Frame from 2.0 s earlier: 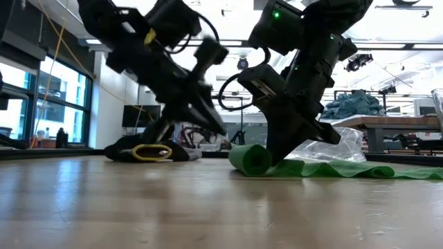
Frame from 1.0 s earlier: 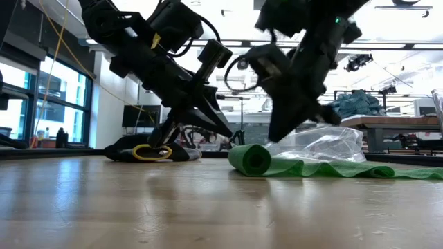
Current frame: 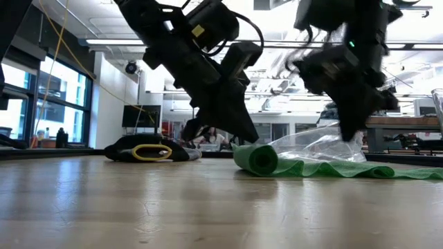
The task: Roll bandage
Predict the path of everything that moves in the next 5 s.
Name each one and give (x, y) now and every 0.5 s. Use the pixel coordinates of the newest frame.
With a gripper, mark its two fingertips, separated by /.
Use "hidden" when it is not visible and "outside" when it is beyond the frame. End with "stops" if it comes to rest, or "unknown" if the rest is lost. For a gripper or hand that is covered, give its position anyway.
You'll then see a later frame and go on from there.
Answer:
green bandage: (318, 166) (319, 166) (319, 166) (320, 166) (319, 166) (318, 166) (318, 166) (316, 167) (296, 167) (241, 168) (228, 167)
robot's left gripper: (255, 141)/(255, 141) (258, 139)/(258, 139) (242, 138)/(242, 138) (239, 116)/(239, 116) (216, 131)/(216, 131) (186, 118)/(186, 118) (143, 125)/(143, 125) (117, 123)/(117, 123) (89, 114)/(89, 114) (78, 108)/(78, 108) (64, 129)/(64, 129)
robot's right gripper: (347, 144)/(347, 144) (356, 162)/(356, 162) (391, 171)/(391, 171) (375, 169)/(375, 169) (355, 161)/(355, 161) (302, 130)/(302, 130) (290, 163)/(290, 163) (263, 171)/(263, 171) (235, 173)/(235, 173) (171, 170)/(171, 170) (208, 176)/(208, 176)

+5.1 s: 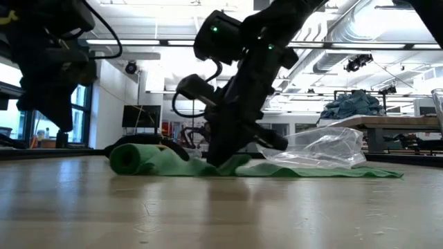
green bandage: (225, 167) (229, 167) (234, 167) (239, 167) (246, 168) (248, 168) (252, 168) (258, 169) (258, 169) (262, 169) (286, 169)
robot's left gripper: (70, 132)/(70, 132) (89, 136)/(89, 136) (94, 137)/(94, 137) (96, 137)/(96, 137) (96, 137)/(96, 137) (97, 137)/(97, 137) (98, 137)/(98, 137) (96, 137)/(96, 137) (112, 141)/(112, 141) (102, 170)/(102, 170) (127, 176)/(127, 176)
robot's right gripper: (215, 174)/(215, 174) (240, 168)/(240, 168) (278, 141)/(278, 141) (338, 164)/(338, 164) (390, 164)/(390, 164) (339, 146)/(339, 146) (351, 176)/(351, 176) (344, 167)/(344, 167) (323, 161)/(323, 161) (329, 175)/(329, 175) (329, 175)/(329, 175)

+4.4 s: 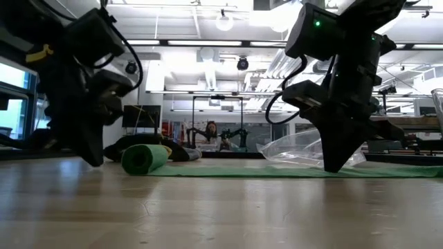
green bandage: (258, 169) (281, 169) (305, 169) (321, 166) (333, 165) stops
robot's left gripper: (97, 167)/(97, 167) (124, 172)/(124, 172) (194, 102)/(194, 102) (174, 91)/(174, 91) (165, 94)/(165, 94) (178, 119)/(178, 119) (256, 114)/(256, 114) (274, 101)/(274, 101) (293, 132)/(293, 132) (307, 134)/(307, 134) (333, 147)/(333, 147)
robot's right gripper: (329, 174)/(329, 174) (329, 175)/(329, 175) (328, 175)/(328, 175) (329, 174)/(329, 174) (343, 149)/(343, 149) (374, 134)/(374, 134) (405, 134)/(405, 134) (429, 164)/(429, 164) (416, 153)/(416, 153) (405, 151)/(405, 151) (393, 149)/(393, 149)

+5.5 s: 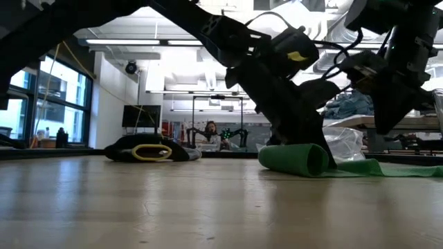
green bandage: (331, 165) (325, 166) (320, 166) (314, 167) (298, 169) (280, 168) (260, 167) (231, 166) (196, 165) stops
robot's left gripper: (332, 171)/(332, 171) (316, 183)/(316, 183) (294, 194)/(294, 194) (278, 200)/(278, 200) (246, 205)/(246, 205) (235, 187)/(235, 187) (229, 182)/(229, 182) (182, 180)/(182, 180) (188, 159)/(188, 159) (179, 112)/(179, 112) (149, 101)/(149, 101)
robot's right gripper: (378, 133)/(378, 133) (374, 127)/(374, 127) (387, 124)/(387, 124) (388, 120)/(388, 120) (370, 127)/(370, 127) (367, 127)/(367, 127) (364, 126)/(364, 126) (362, 125)/(362, 125) (328, 118)/(328, 118) (294, 122)/(294, 122) (279, 166)/(279, 166)

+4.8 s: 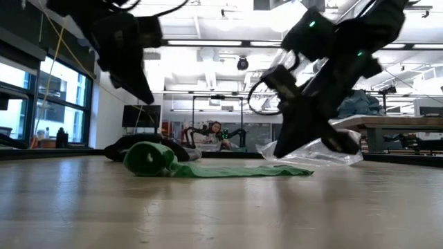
green bandage: (196, 165) (204, 166) (214, 167) (223, 167) (230, 168) (238, 168) (240, 169) (233, 168) (226, 167) (229, 168) (231, 169)
robot's left gripper: (152, 103)/(152, 103) (150, 100)/(150, 100) (151, 100)/(151, 100) (158, 148)/(158, 148) (158, 148)/(158, 148) (157, 149)/(157, 149) (156, 150)/(156, 150) (157, 149)/(157, 149) (157, 149)/(157, 149) (156, 149)/(156, 149) (153, 148)/(153, 148)
robot's right gripper: (273, 155)/(273, 155) (299, 169)/(299, 169) (321, 165)/(321, 165) (310, 156)/(310, 156) (301, 164)/(301, 164) (335, 180)/(335, 180) (367, 179)/(367, 179) (349, 161)/(349, 161) (328, 156)/(328, 156) (347, 174)/(347, 174) (342, 162)/(342, 162)

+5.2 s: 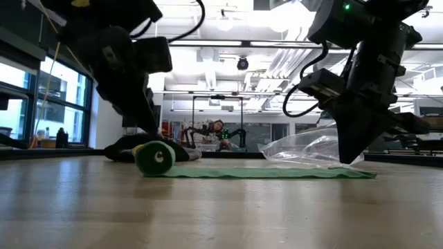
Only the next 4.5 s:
green bandage: (230, 169) (230, 169) (230, 169) (232, 169) (243, 168) (266, 165) (290, 163) (295, 163) stops
robot's left gripper: (154, 134)/(154, 134) (109, 174)/(109, 174) (113, 180)/(113, 180) (130, 177)/(130, 177) (196, 128)/(196, 128) (228, 81)/(228, 81) (232, 118)/(232, 118) (254, 163)/(254, 163) (254, 170)/(254, 170) (250, 170)/(250, 170)
robot's right gripper: (342, 162)/(342, 162) (350, 145)/(350, 145) (374, 126)/(374, 126) (374, 126)/(374, 126) (375, 126)/(375, 126) (353, 119)/(353, 119) (328, 117)/(328, 117) (329, 142)/(329, 142) (281, 153)/(281, 153) (278, 147)/(278, 147)

